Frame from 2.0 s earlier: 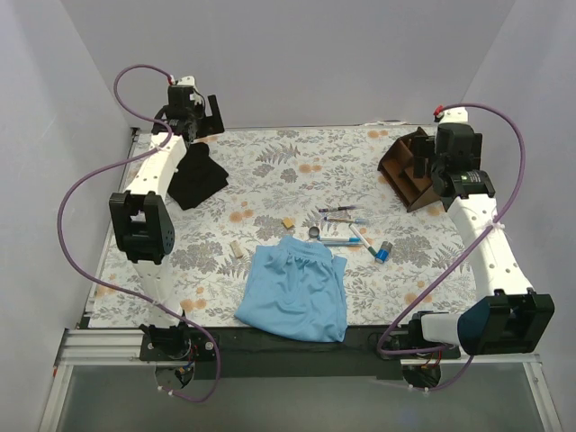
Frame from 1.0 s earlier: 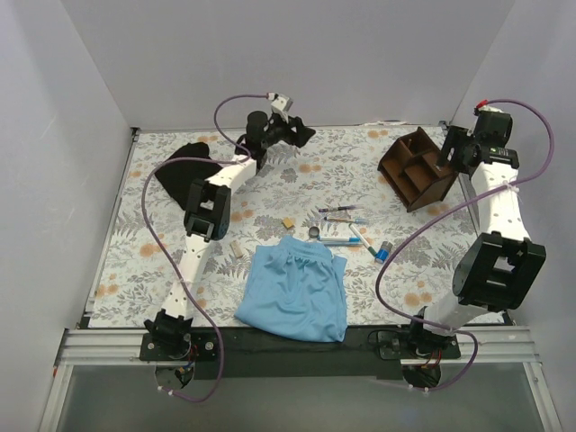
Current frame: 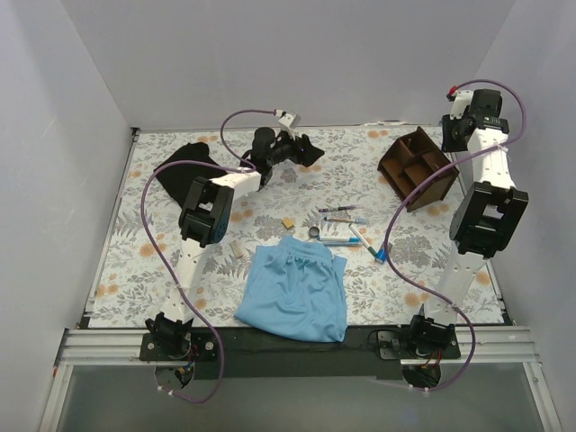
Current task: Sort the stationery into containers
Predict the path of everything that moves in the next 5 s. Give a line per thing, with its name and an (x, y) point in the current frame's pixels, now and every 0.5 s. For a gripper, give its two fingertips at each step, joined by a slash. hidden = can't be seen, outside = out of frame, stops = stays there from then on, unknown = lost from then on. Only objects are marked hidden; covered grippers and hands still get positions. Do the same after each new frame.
brown wooden desk organizer: (417, 170) (416, 170) (400, 174) (377, 180) (357, 185) (357, 184) (348, 177) (330, 168) (324, 167) (317, 166) (317, 166)
robot's left gripper: (311, 144)/(324, 152) (310, 150)/(324, 157) (304, 156)/(317, 162) (300, 159)/(314, 167) (307, 163)/(310, 165) (310, 163)/(311, 164) (313, 166)/(314, 167) (294, 172)/(295, 172) (287, 166)/(288, 166) (238, 154)/(256, 159) (234, 179)/(254, 189)
robot's right gripper: (443, 149)/(450, 148) (437, 146)/(445, 145) (403, 151)/(410, 150) (350, 146)/(358, 142) (427, 152)/(432, 153) (400, 201)/(400, 201) (381, 180)/(381, 180) (355, 163)/(355, 163) (347, 163)/(347, 163) (371, 176)/(386, 176) (374, 196)/(388, 186)

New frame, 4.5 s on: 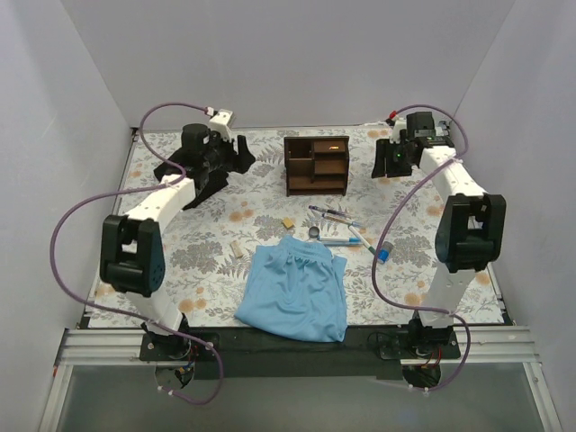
clear pen with blue cap: (343, 220) (343, 220) (343, 220) (343, 220) (343, 220) (343, 220) (343, 219) (343, 219) (343, 219) (343, 219) (331, 181)
robot's left gripper: (238, 154)/(256, 159) (234, 179)/(254, 189) (226, 185)/(248, 194) (224, 190)/(246, 201) (224, 191)/(246, 201) (225, 192)/(247, 202) (225, 192)/(247, 202) stops
robot's right gripper: (371, 176)/(386, 176) (374, 196)/(388, 186) (347, 211)/(351, 196) (335, 222)/(336, 213) (332, 226)/(332, 218) (332, 226)/(333, 217) (333, 225)/(334, 217) (331, 215)/(332, 207) (333, 218)/(335, 210) (335, 222)/(336, 216) (335, 211)/(335, 211)

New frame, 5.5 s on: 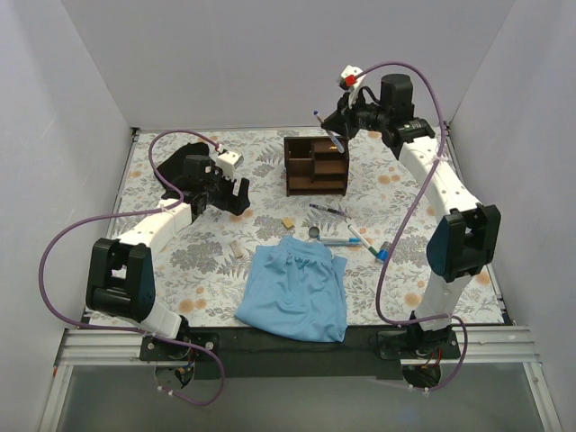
clear pen with blue cap: (329, 131) (307, 128) (299, 130) (299, 141) (297, 149) stops
robot's left gripper: (229, 193)/(250, 204) (229, 194)/(250, 204) (230, 195)/(250, 204) (230, 194)/(251, 203) (230, 193)/(250, 203) (211, 183)/(239, 192) (197, 202)/(227, 206) stops
robot's right gripper: (321, 122)/(321, 122) (304, 117)/(304, 117) (295, 119)/(295, 119) (295, 135)/(295, 135) (295, 140)/(301, 135) (325, 157)/(334, 140) (333, 212)/(335, 198) (325, 216)/(326, 204) (322, 215)/(323, 204) (321, 213)/(322, 211) (320, 205)/(320, 205)

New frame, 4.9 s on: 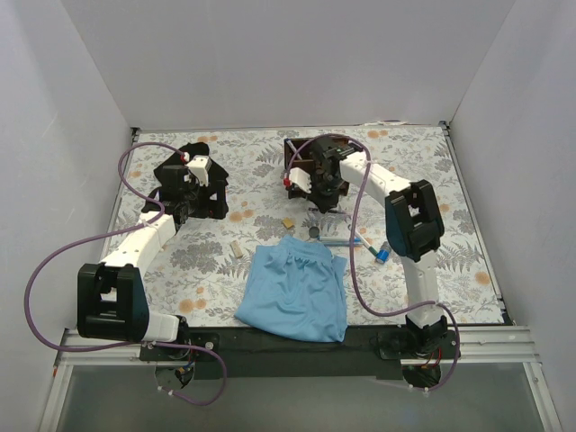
dark purple pen: (328, 211) (307, 137) (291, 135) (294, 130) (300, 149) (302, 153) stops
white marker with blue cap: (340, 239) (340, 239) (340, 239) (340, 239) (340, 239) (340, 239) (340, 239) (340, 239) (338, 236) (332, 198) (326, 157)
white marker with green cap: (363, 239) (363, 239) (363, 239) (363, 239) (363, 239) (363, 239) (363, 239) (363, 239) (363, 239) (371, 234) (380, 229)
robot's left gripper: (200, 205)/(228, 208) (203, 198)/(230, 200) (204, 201)/(231, 205) (203, 199)/(229, 204) (204, 198)/(230, 202) (203, 198)/(230, 202) (204, 193)/(231, 196) (204, 195)/(231, 197) (204, 197)/(231, 199) (205, 198)/(231, 200) (207, 193)/(233, 195)
robot's right gripper: (322, 210)/(322, 210) (297, 129)/(297, 129) (286, 125)/(286, 125) (289, 121)/(289, 121) (289, 135)/(295, 128) (326, 166)/(331, 148) (338, 236)/(337, 225) (336, 240)/(335, 230) (331, 238)/(330, 229) (328, 233)/(328, 233) (317, 146)/(317, 146)

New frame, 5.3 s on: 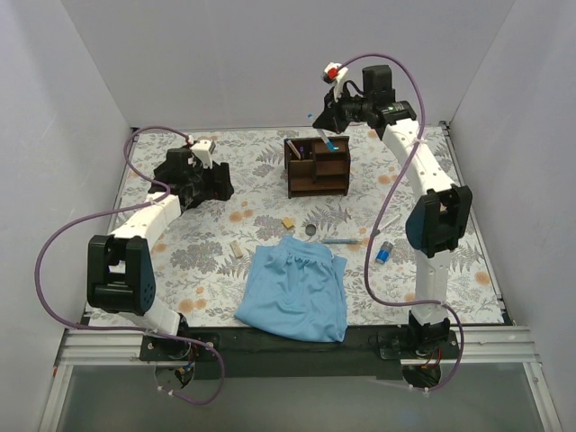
white marker with blue cap: (322, 133) (301, 134) (297, 138) (295, 151) stops
white marker with green cap: (385, 226) (385, 226) (385, 226) (385, 226) (385, 226) (385, 226) (385, 224) (383, 219) (378, 211) (377, 207) (379, 205)
robot's right gripper: (313, 123)/(313, 123) (294, 117)/(294, 117) (294, 123)/(294, 123) (295, 136)/(302, 129) (379, 137)/(392, 131) (387, 210)/(401, 212) (391, 220)/(403, 223) (388, 208)/(399, 211) (375, 204)/(386, 206) (377, 201)/(384, 202) (380, 202)/(383, 202)

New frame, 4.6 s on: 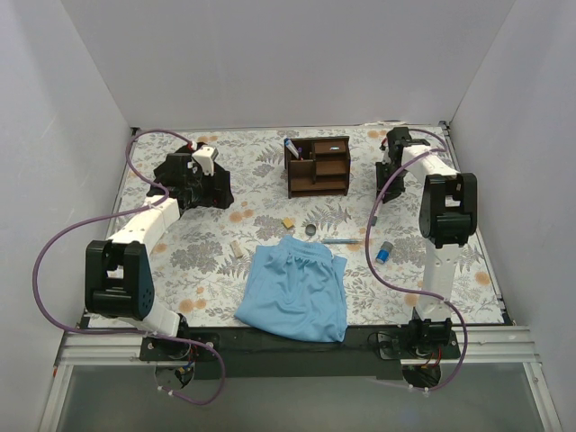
white marker with green cap: (377, 207) (379, 204) (351, 165) (317, 135) (302, 135) (300, 142) (301, 150) stops
robot's right gripper: (377, 202)/(384, 202) (380, 201)/(383, 201) (361, 135)/(364, 134) (302, 128)/(305, 126) (296, 118)/(298, 116) (294, 126)/(300, 120) (311, 149)/(320, 137) (335, 212)/(336, 201) (332, 239)/(331, 229) (333, 242)/(331, 232) (326, 242)/(326, 242)

